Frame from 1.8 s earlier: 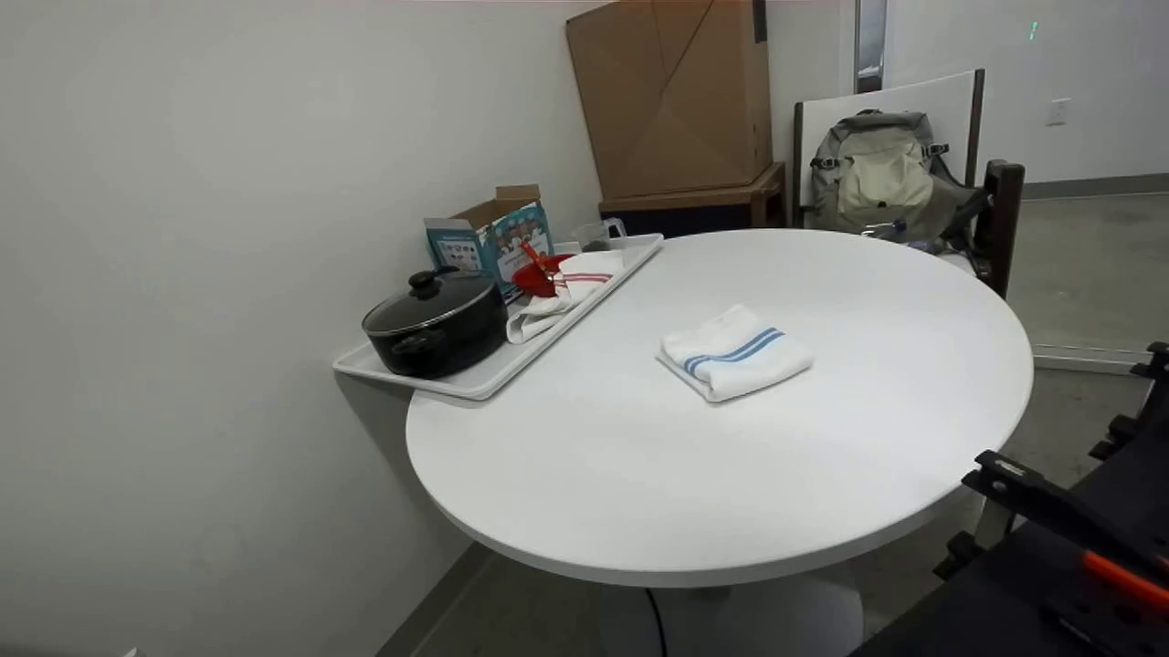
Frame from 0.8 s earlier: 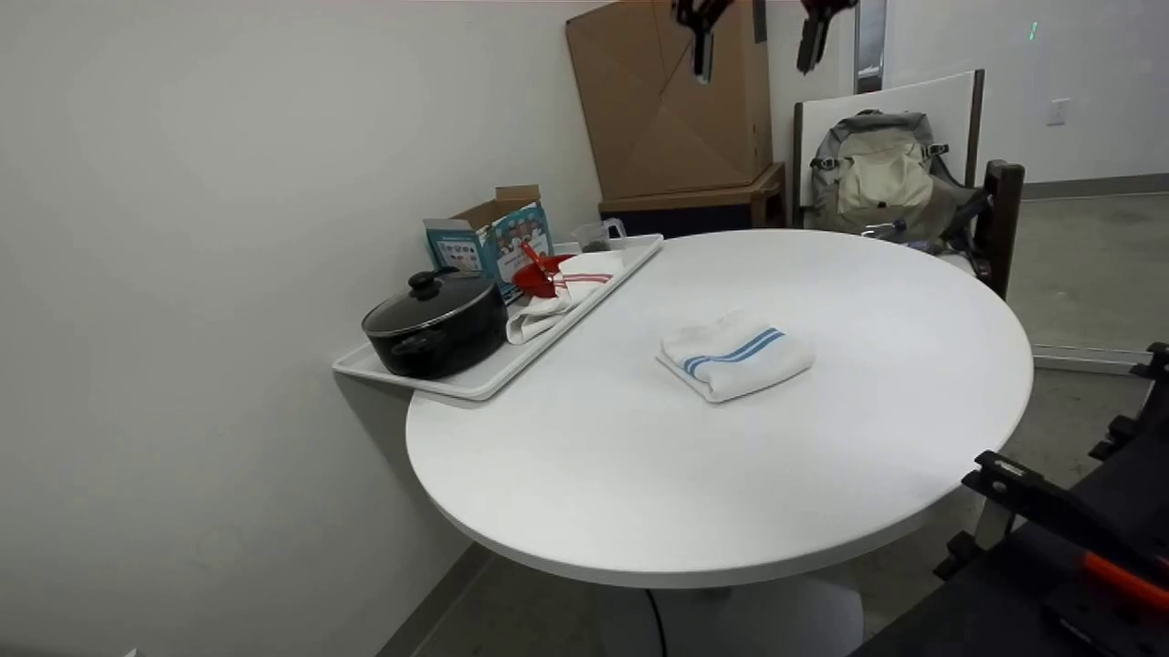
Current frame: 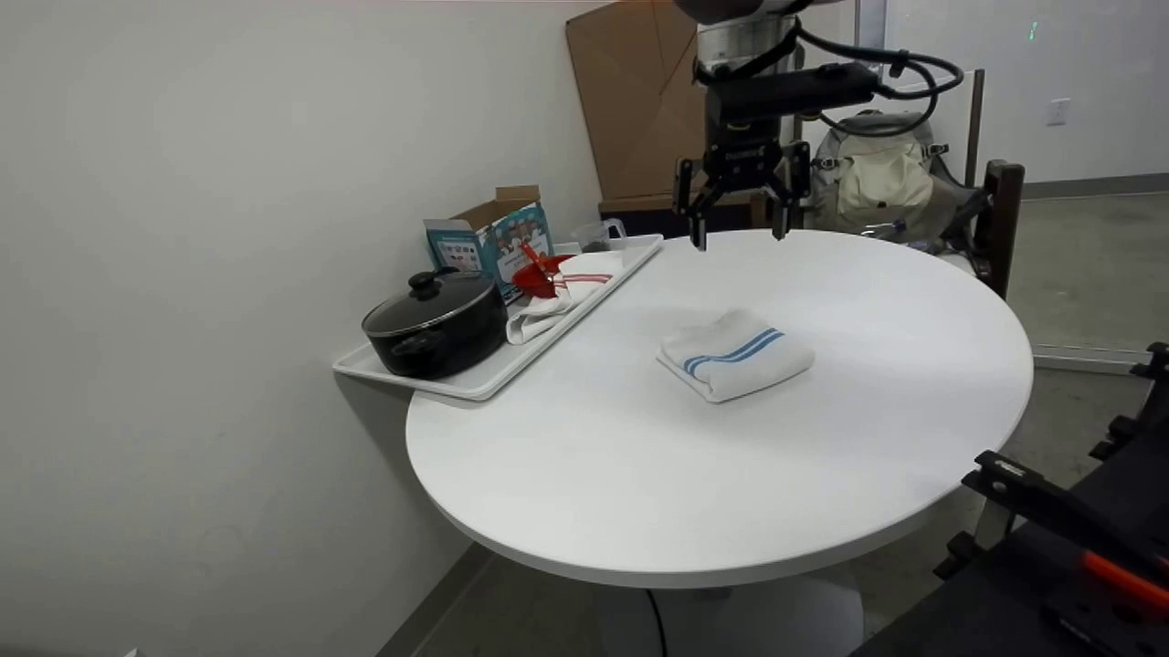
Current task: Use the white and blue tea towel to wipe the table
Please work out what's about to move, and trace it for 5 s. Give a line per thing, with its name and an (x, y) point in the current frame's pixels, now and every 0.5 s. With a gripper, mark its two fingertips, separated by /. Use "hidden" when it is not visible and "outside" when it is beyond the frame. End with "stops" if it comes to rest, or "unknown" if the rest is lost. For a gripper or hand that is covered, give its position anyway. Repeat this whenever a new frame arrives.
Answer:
white and blue tea towel: (734, 354) (734, 354) (734, 354) (735, 352) (738, 350) (742, 350) (742, 350) (742, 350) (740, 351) (729, 355) (707, 373)
gripper: (776, 238)/(705, 250) (743, 309)/(679, 322) (742, 354)/(683, 368) (749, 354)/(690, 368) (761, 334)/(699, 343) (749, 324)/(685, 328) (774, 314)/(710, 318) (795, 321)/(730, 327) (792, 343)/(730, 349) (760, 353)/(726, 357) (732, 369)/(721, 371)

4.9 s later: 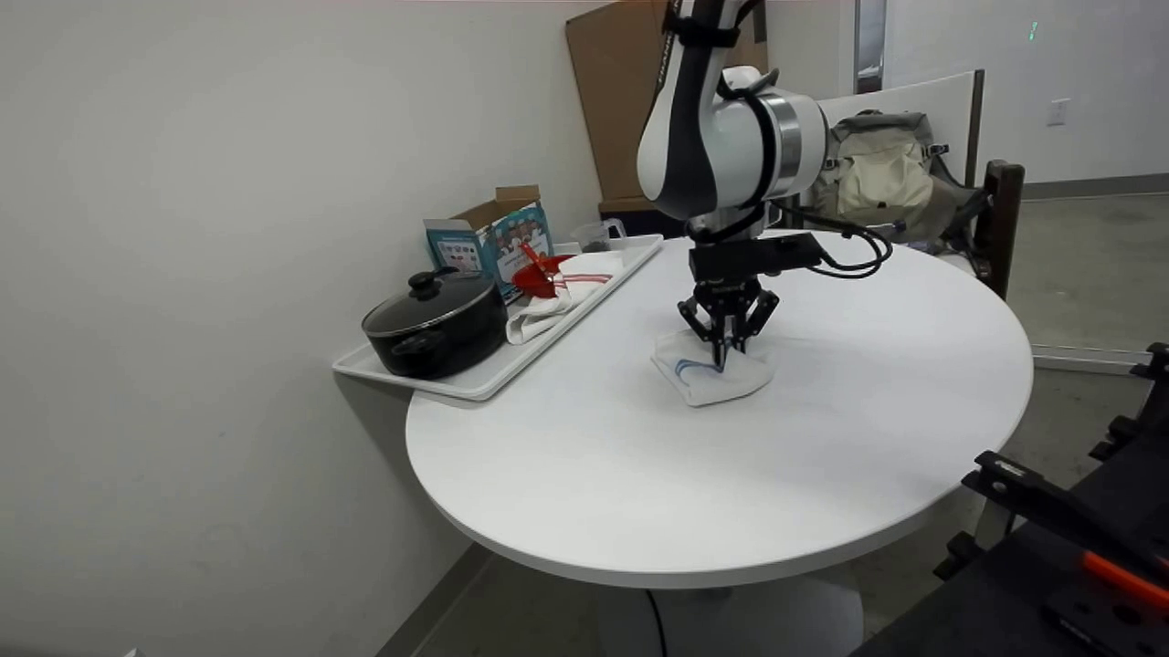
white and blue tea towel: (712, 365) (676, 424) (659, 477) (665, 495) (776, 451) (889, 403) (955, 364) (957, 326) (892, 307) (822, 291) (764, 292)
gripper: (736, 364)/(725, 366) (704, 418)/(692, 421) (682, 467)/(670, 472) (690, 483)/(677, 488) (802, 441)/(789, 446) (924, 401)/(909, 404) (989, 366)/(973, 368) (988, 329)/(973, 329) (920, 297)/(908, 298) (838, 268)/(827, 270) (786, 293)/(777, 295)

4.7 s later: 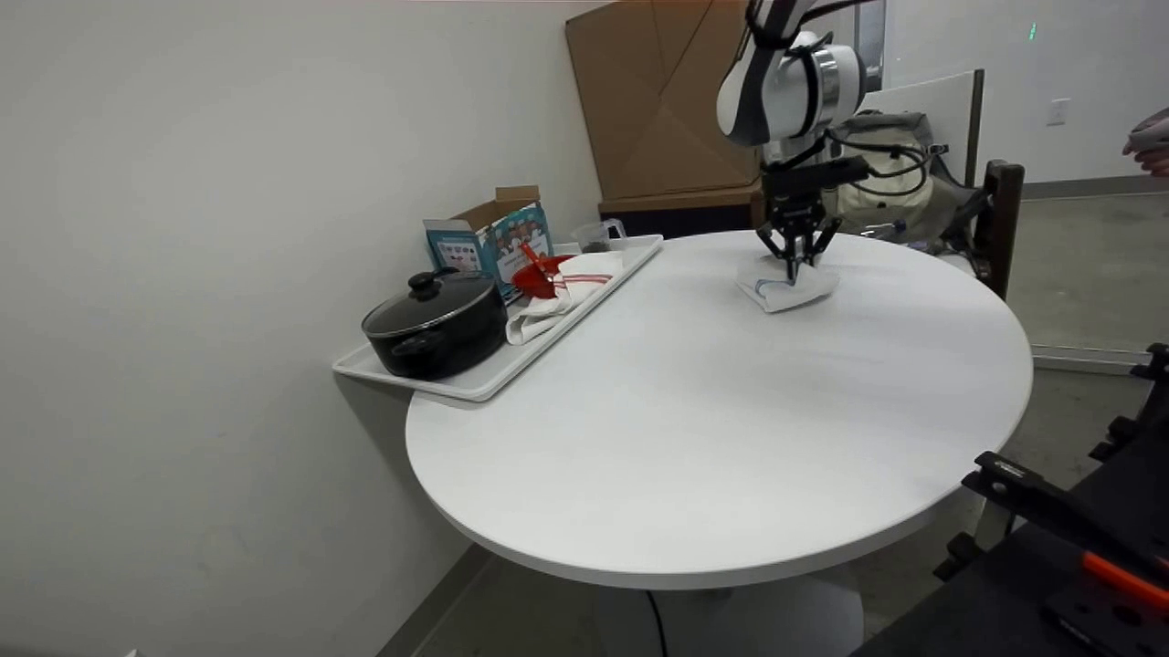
white and blue tea towel: (789, 283) (741, 299) (694, 315) (647, 334) (616, 368) (626, 399) (681, 392) (769, 343) (849, 307) (888, 308) (843, 338)
gripper: (809, 280)/(800, 281) (767, 298)/(759, 301) (717, 311)/(709, 314) (669, 328)/(662, 332) (637, 360)/(630, 364) (644, 395)/(637, 401) (693, 384)/(688, 392) (779, 336)/(775, 343) (867, 288)/(862, 296) (913, 302)/(906, 309) (863, 329)/(856, 337)

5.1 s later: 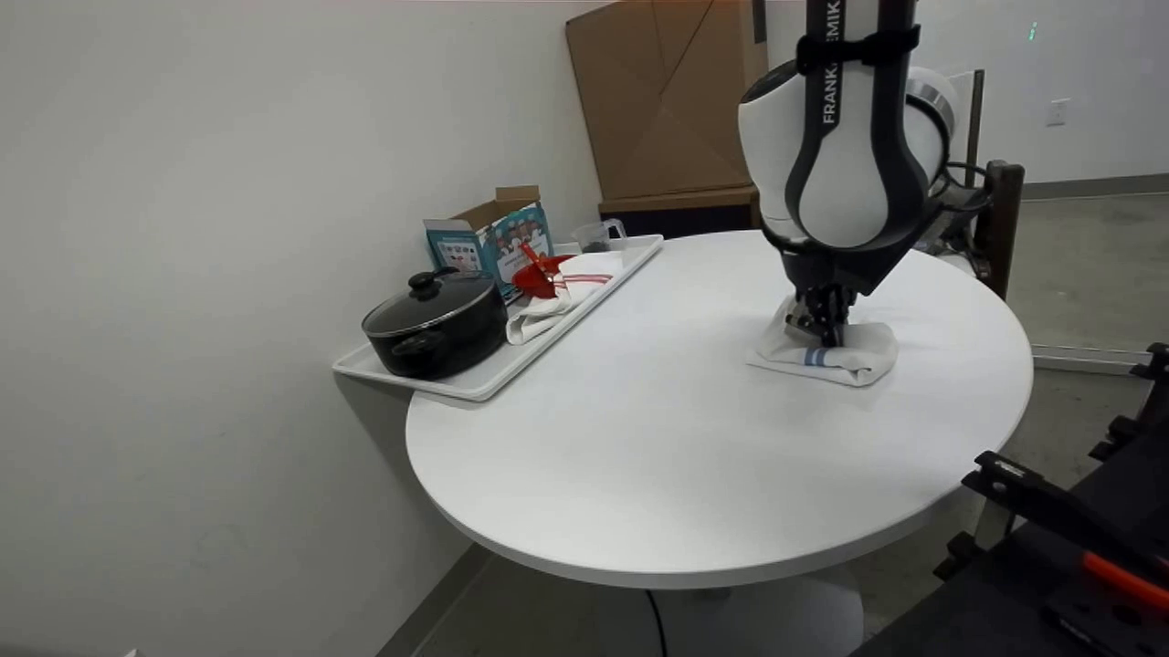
white and blue tea towel: (824, 347) (726, 379) (643, 403) (612, 426) (643, 462) (749, 399) (838, 341) (897, 326) (897, 355) (858, 402) (805, 423)
gripper: (840, 339)/(834, 346) (744, 372)/(738, 379) (656, 391)/(650, 398) (621, 413)/(615, 421) (660, 445)/(655, 454) (765, 388)/(760, 395) (853, 336)/(846, 343) (912, 314)/(906, 321) (917, 343)/(911, 351) (865, 390)/(860, 399) (814, 410)/(810, 420)

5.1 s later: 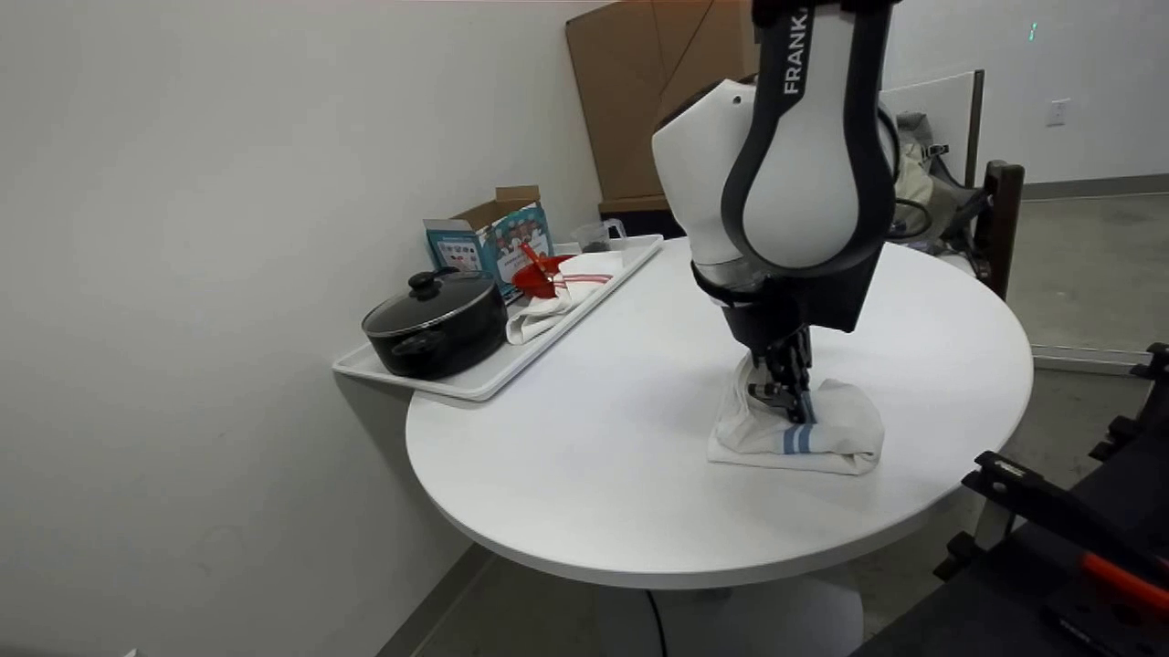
white and blue tea towel: (798, 425) (706, 418) (640, 401) (699, 359) (757, 317) (802, 294) (818, 313) (770, 379) (692, 419) (617, 397) (619, 363)
gripper: (804, 411)/(800, 420) (702, 411)/(698, 420) (642, 391)/(638, 399) (666, 341)/(661, 348) (746, 301)/(741, 308) (843, 275)/(837, 282) (850, 295)/(844, 302) (783, 370)/(778, 378) (711, 408)/(705, 417) (623, 390)/(617, 397) (636, 347)/(629, 352)

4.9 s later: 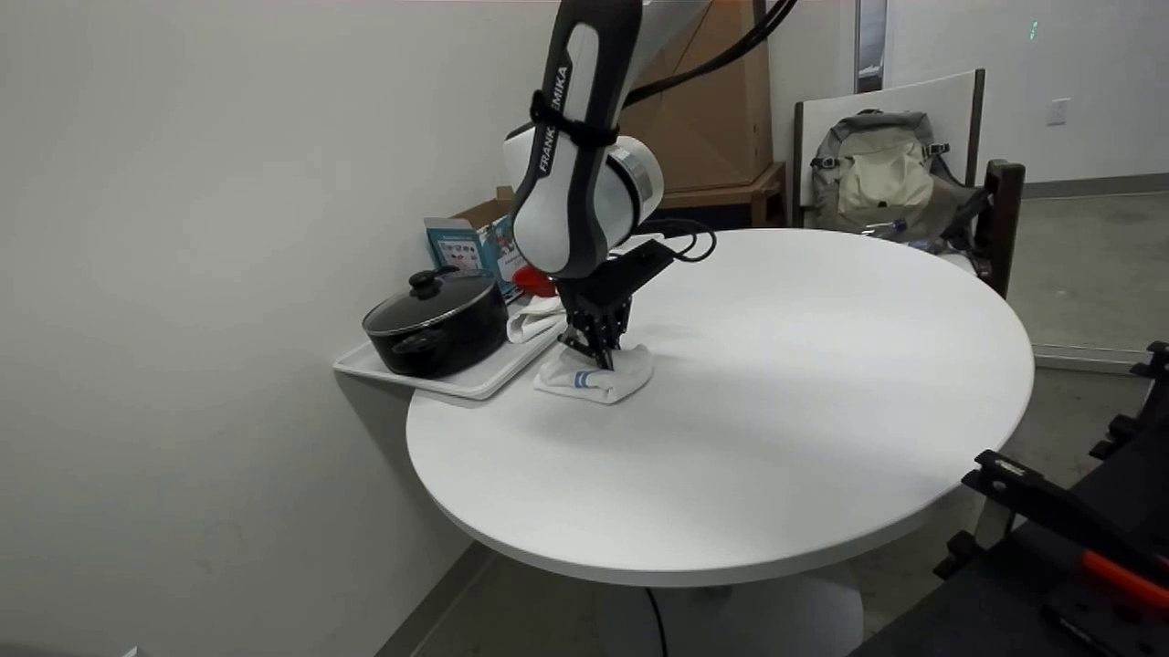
white and blue tea towel: (595, 370) (682, 344) (769, 318) (834, 310) (793, 398) (721, 420) (651, 399) (668, 352) (743, 290) (791, 311) (804, 364)
gripper: (617, 363)/(610, 368) (730, 296)/(723, 301) (852, 263)/(844, 268) (856, 303)/(848, 308) (813, 386)/(806, 393) (738, 407)/(732, 415) (658, 392)/(651, 399) (661, 346)/(655, 352) (764, 287)/(757, 292) (839, 276)/(832, 281) (837, 328)/(830, 333)

